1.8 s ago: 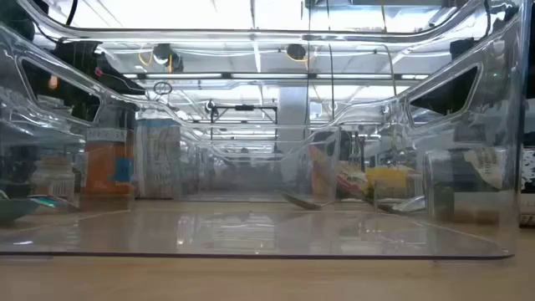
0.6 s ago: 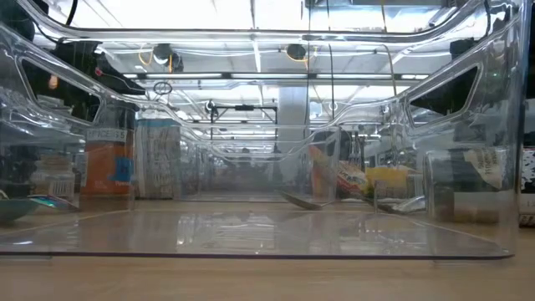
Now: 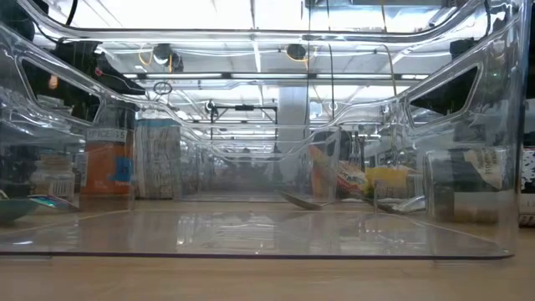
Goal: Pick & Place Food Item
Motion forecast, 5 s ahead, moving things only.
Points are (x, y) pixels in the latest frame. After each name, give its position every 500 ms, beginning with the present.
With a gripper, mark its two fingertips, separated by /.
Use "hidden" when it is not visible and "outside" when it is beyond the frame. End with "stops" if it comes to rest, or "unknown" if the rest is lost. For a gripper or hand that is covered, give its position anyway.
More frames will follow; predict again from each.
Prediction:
robot's left gripper: (144, 107)/(148, 92) (144, 107)/(148, 91) (144, 107)/(148, 91) (144, 107)/(148, 91) (144, 76)/(145, 52) (165, 13)/outside outside (254, 3)/outside (235, 19)/outside (165, 54)/(173, 39) (145, 101)/(149, 94)
robot's right gripper: (402, 112)/(402, 112) (401, 112)/(401, 112) (400, 105)/(400, 105) (401, 97)/(401, 97) (408, 59)/(408, 59) (387, 15)/(387, 15) (361, 37)/(361, 37) (359, 36)/(359, 37) (360, 24)/(358, 39) (359, 29)/(358, 48) (360, 35)/(360, 54)

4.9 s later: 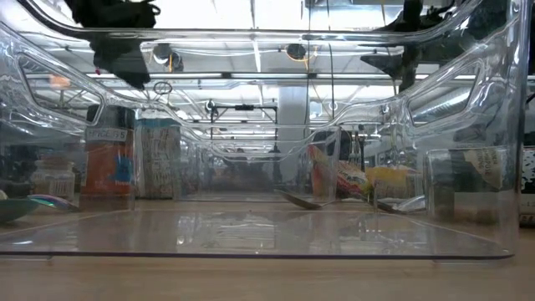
teal and white snack bag: (157, 159) (157, 159) (157, 159) (155, 154) (165, 122) (197, 64) (217, 41) (230, 41) (243, 40) (251, 37) (255, 32)
robot's left gripper: (147, 91)/(152, 83) (143, 124)/(143, 121) (148, 140)/(146, 140) (146, 137)/(146, 137) (143, 88)/(143, 88) (191, 16)/(191, 16) (221, 32)/(221, 32) (224, 33)/(224, 32) (238, 16)/(238, 15) (239, 15)/(238, 14) (242, 16)/(241, 10)
robot's right gripper: (360, 35)/(361, 54) (351, 53)/(352, 70) (344, 64)/(346, 81) (342, 68)/(345, 85) (342, 68)/(345, 84) outside/(324, 13) outside/(276, 0) outside/(257, 8) outside/(257, 9) outside/(255, 0) (256, 5)/(256, 6)

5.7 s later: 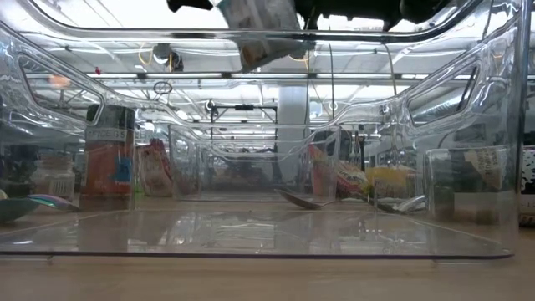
teal and white snack bag: (261, 24) hidden hidden hidden hidden hidden hidden hidden (252, 24) (255, 38) (263, 75)
robot's left gripper: (213, 9)/outside outside outside outside outside outside outside outside outside outside (272, 50)/(272, 50)
robot's right gripper: outside outside outside outside outside outside outside outside outside outside (299, 11)/(303, 30)

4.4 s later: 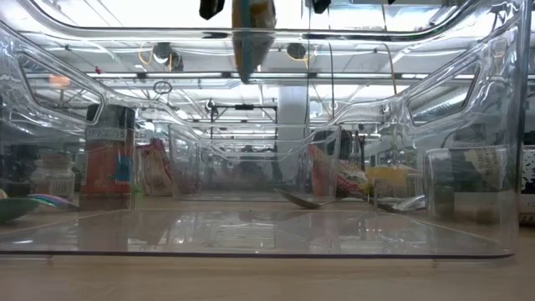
teal and white snack bag: (253, 30) (262, 67) (264, 79) (257, 70) (257, 76) (258, 79) (258, 77) (260, 76) (263, 78) (267, 82) (273, 84)
robot's left gripper: outside (274, 44)/(274, 44) (264, 39)/(264, 39) (250, 40)/(250, 40) (255, 48)/(255, 48) (253, 46)/(253, 46) (253, 44)/(253, 44) (259, 36)/(259, 36) (250, 56)/(250, 56) (254, 52)/(254, 52) (259, 52)/(259, 52)
robot's right gripper: outside (298, 0)/(300, 20) (292, 18)/(298, 35) (274, 17)/(279, 33) (269, 32)/(276, 47) (270, 33)/(277, 47) (272, 38)/(274, 42) (269, 23)/(272, 30) outside/(273, 17) outside/(279, 15) (282, 15)/(280, 32)

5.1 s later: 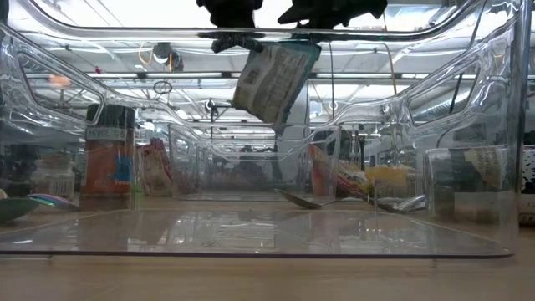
teal and white snack bag: (275, 84) (275, 84) (257, 89) (258, 71) (260, 54) (268, 42) (272, 34) (276, 27) (280, 21) (286, 20) (280, 30)
robot's left gripper: (261, 51)/(261, 51) (265, 53)/(265, 53) (252, 64)/(252, 64) (249, 36)/(249, 36) (252, 26)/(252, 26) (266, 12)/(266, 12) outside outside outside outside outside
robot's right gripper: (281, 18)/(279, 35) outside outside (284, 8)/(286, 21) (293, 17)/(287, 26) (296, 9)/(289, 17) (295, 9)/(288, 18) (291, 1)/(288, 5) (288, 1)/(288, 1) (288, 6)/(288, 6) (281, 12)/(281, 12)

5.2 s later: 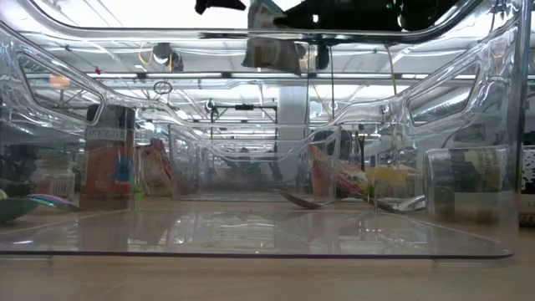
teal and white snack bag: (275, 36) (286, 62) (294, 75) (293, 97) (297, 114) (299, 127) (303, 132) (307, 138) (309, 141) (309, 142) (305, 161)
robot's left gripper: (247, 7)/outside (242, 13)/outside (240, 43)/(241, 27) (243, 47)/(241, 31) stops
robot's right gripper: (280, 16)/(280, 16) (296, 34)/(296, 34) (305, 48)/(305, 48) (292, 60)/(292, 60) (300, 87)/(300, 87) (303, 95)/(303, 95) (308, 105)/(308, 105) (312, 109)/(312, 109) (312, 108)/(312, 108) (312, 111)/(312, 112) (311, 109)/(311, 114)

